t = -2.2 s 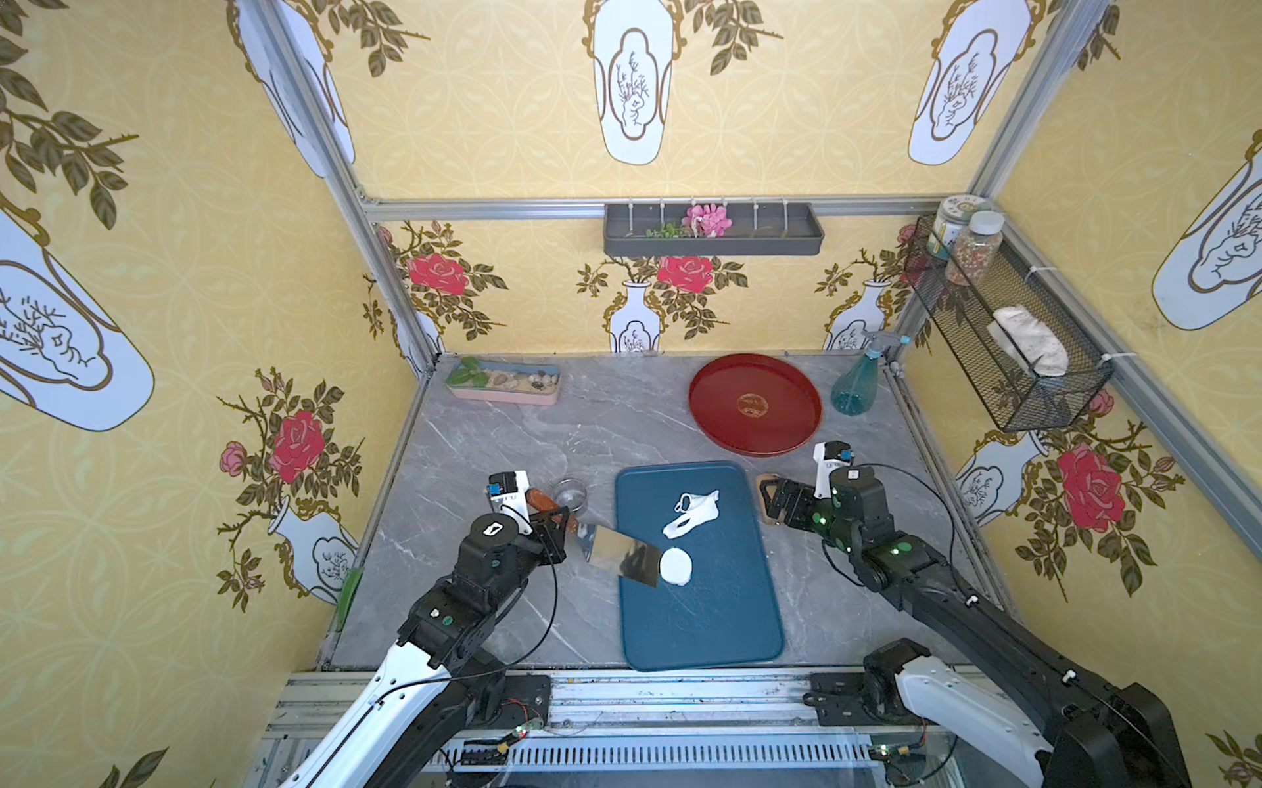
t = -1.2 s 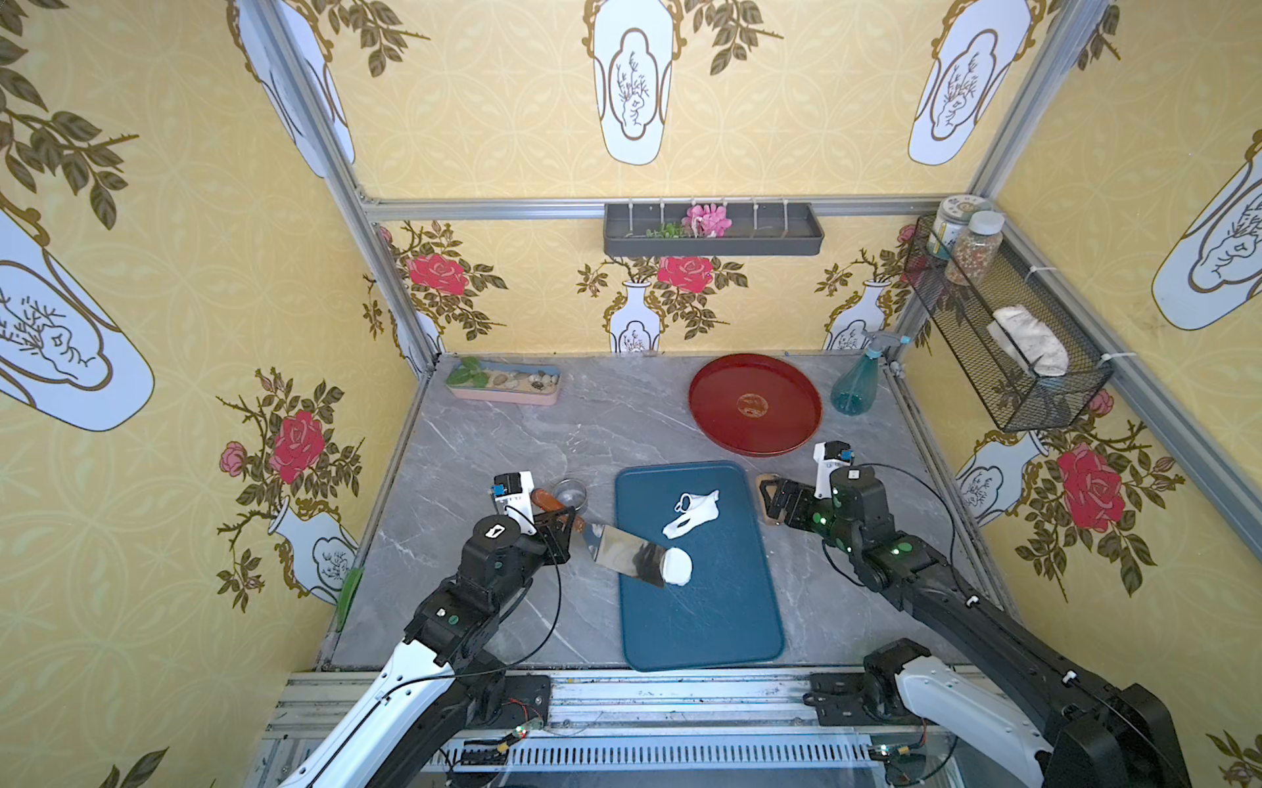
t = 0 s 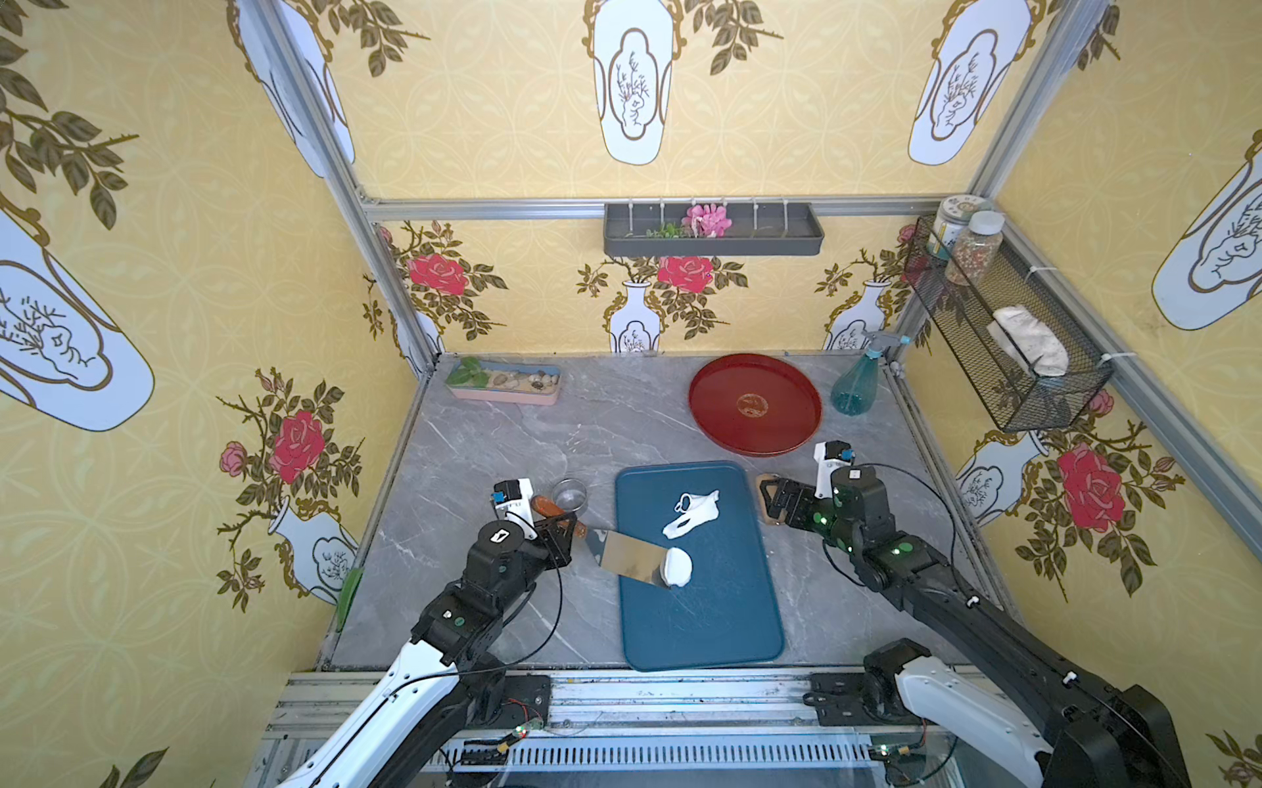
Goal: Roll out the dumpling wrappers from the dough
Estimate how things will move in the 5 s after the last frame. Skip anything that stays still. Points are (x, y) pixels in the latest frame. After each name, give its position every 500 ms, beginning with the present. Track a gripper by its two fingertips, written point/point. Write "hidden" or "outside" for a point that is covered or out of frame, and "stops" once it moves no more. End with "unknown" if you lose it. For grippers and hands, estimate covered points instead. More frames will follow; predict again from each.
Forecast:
metal scraper with wooden handle: (611, 544) (611, 545) (611, 546) (611, 546) (611, 546) (613, 544) (616, 536) (635, 494) (668, 430) (693, 388) (704, 385)
round white dumpling wrapper: (676, 567) (676, 567) (676, 567) (676, 567) (676, 567) (679, 565) (683, 559) (700, 519) (728, 456) (743, 412) (745, 409)
robot's left gripper: (569, 517)/(575, 516) (571, 518)/(576, 517) (572, 518)/(578, 517) (572, 519)/(578, 517) (572, 519)/(577, 518) (573, 518)/(578, 516) (572, 511)/(578, 509) (594, 464)/(599, 462) (631, 401)/(637, 399) (659, 354)/(665, 353) (675, 349)/(681, 348)
robot's right gripper: (762, 484)/(803, 494) (762, 484)/(803, 494) (762, 484)/(803, 494) (762, 484)/(803, 494) (762, 484)/(803, 494) (763, 484)/(803, 494) (763, 483)/(804, 493) (772, 480)/(814, 491) (786, 481)/(829, 493) stops

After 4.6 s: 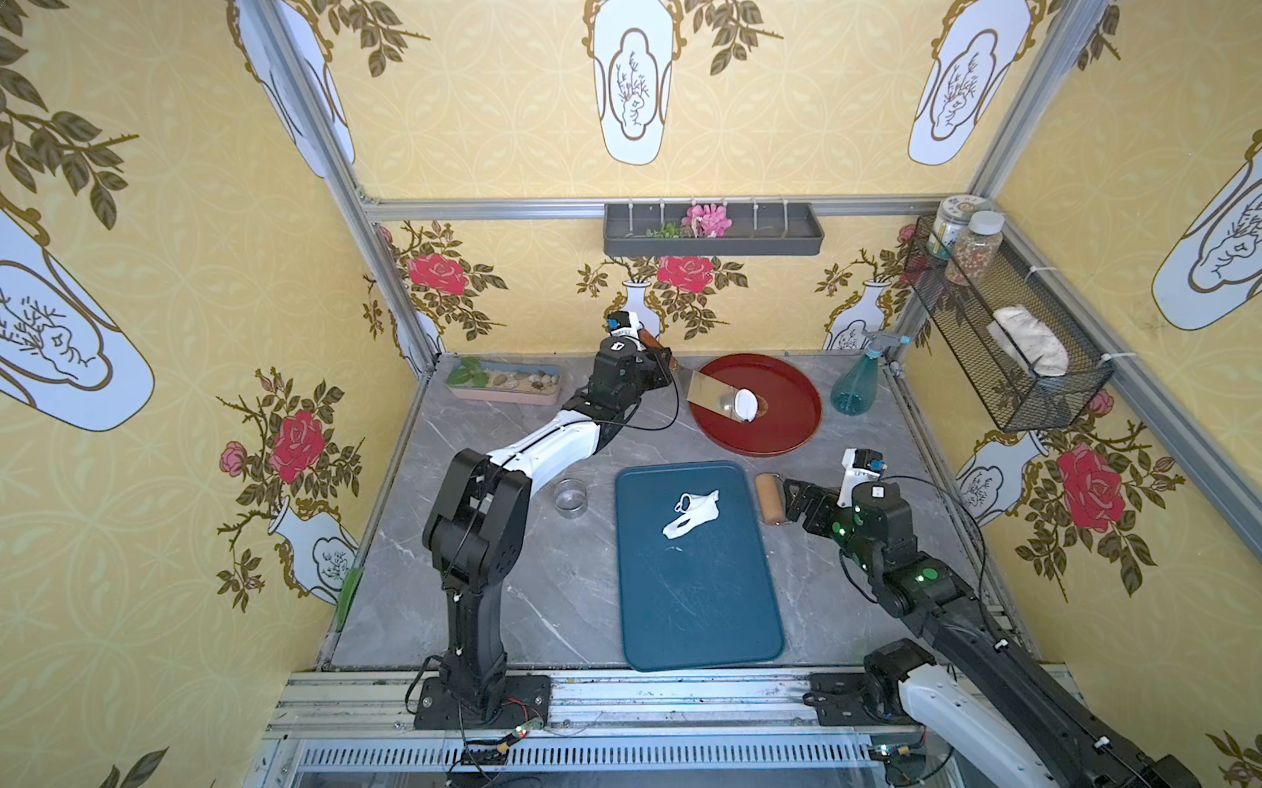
metal scraper with wooden handle: (698, 380) (706, 386) (707, 385) (708, 381) (707, 377) (696, 379) (670, 384) (626, 402) (582, 419) (547, 435) (551, 441)
robot's left gripper: (664, 350)/(669, 349) (676, 348)/(682, 347) (683, 345)/(689, 345) (694, 339)/(701, 340) (698, 335)/(704, 337) (686, 320)/(693, 321) (654, 336)/(662, 337) (536, 410)/(541, 407) (485, 440)/(489, 436) (497, 429)/(503, 420) (479, 442)/(496, 414)

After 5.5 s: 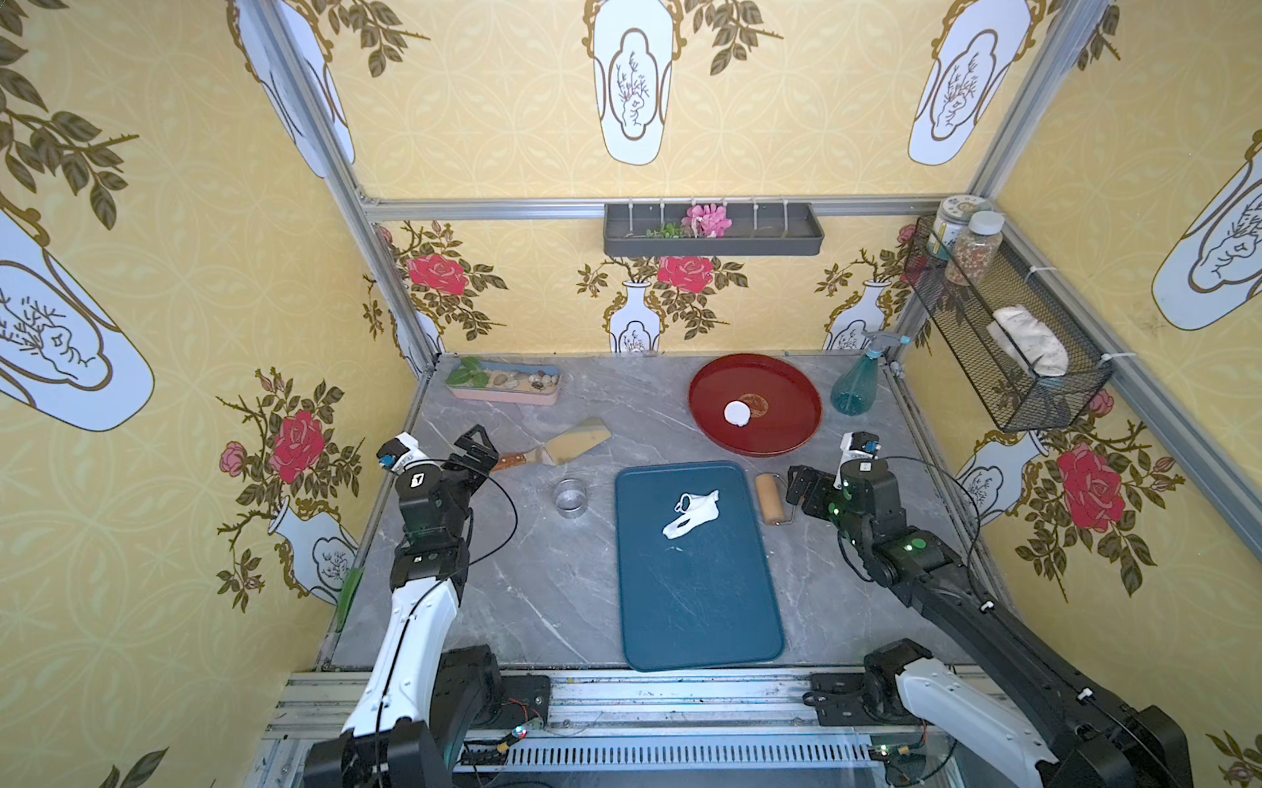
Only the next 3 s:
robot's left gripper: (450, 460)/(480, 428) (465, 482)/(499, 453) (460, 488)/(506, 473) (471, 487)/(519, 479) stops
robot's right gripper: (791, 469)/(838, 484) (798, 473)/(849, 485) (803, 472)/(856, 477) (813, 464)/(867, 470) (816, 469)/(868, 474) (818, 485)/(867, 491) (821, 478)/(870, 486)

